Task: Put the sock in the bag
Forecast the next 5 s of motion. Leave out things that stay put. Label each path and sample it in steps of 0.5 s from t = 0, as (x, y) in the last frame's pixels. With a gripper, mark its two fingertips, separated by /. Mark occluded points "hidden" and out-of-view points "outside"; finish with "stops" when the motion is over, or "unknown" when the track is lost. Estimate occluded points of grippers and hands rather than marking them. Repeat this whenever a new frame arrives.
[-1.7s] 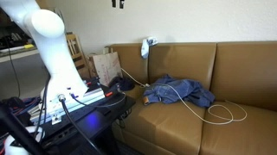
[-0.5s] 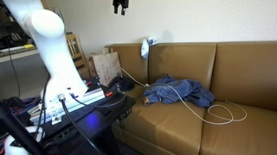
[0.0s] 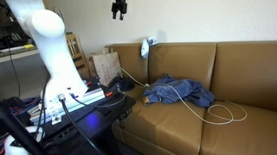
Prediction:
gripper: (122, 20)/(115, 19) (121, 12)/(115, 12) (113, 4)/(107, 1) (114, 9)/(110, 8) (116, 31)/(114, 33) (119, 16)/(116, 16) (118, 17)/(114, 16) (107, 29)/(103, 30) (113, 25)/(111, 29) (120, 20)/(117, 23) (129, 21)/(125, 22)

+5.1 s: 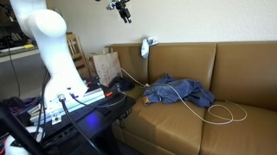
white and grey sock: (148, 46) (148, 46) (148, 46) (148, 46) (148, 46) (148, 46) (147, 46) (147, 46) (138, 43) (129, 40) (120, 39)
gripper: (131, 22)/(126, 22) (133, 30)/(130, 30) (137, 34)/(134, 34) (140, 34)/(138, 34) (142, 38)/(140, 38) (145, 41)/(143, 41) (147, 42)/(145, 42) (145, 43)/(145, 43) (143, 42)/(143, 42) (129, 33)/(129, 33) (111, 31)/(110, 31)

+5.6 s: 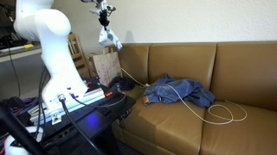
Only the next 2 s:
white and grey sock: (109, 38) (101, 37) (100, 50) (103, 58) hidden
gripper: (106, 30)/(105, 30) (95, 27)/(95, 26) (98, 44)/(97, 44) (103, 53)/(101, 52) (104, 47)/(100, 47)

